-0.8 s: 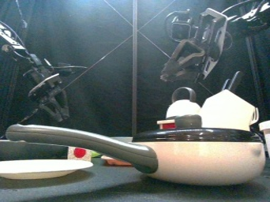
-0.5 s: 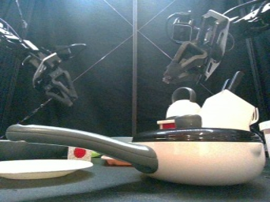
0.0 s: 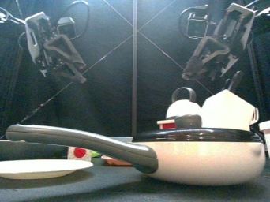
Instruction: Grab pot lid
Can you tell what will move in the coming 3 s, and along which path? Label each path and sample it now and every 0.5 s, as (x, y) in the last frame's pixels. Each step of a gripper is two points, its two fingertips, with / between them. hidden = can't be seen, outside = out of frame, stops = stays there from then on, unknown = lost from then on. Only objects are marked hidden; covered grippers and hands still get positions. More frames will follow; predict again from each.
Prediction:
left gripper: (84, 66)/(84, 81) (114, 46)/(120, 69) (162, 74)/(162, 93) (181, 100)/(178, 112) (189, 117)/(183, 122) (191, 124)/(183, 126) (192, 125)/(185, 126)
right gripper: (183, 76)/(188, 79) (192, 79)/(197, 82) (197, 77)/(202, 81) (198, 79)/(203, 82) stops

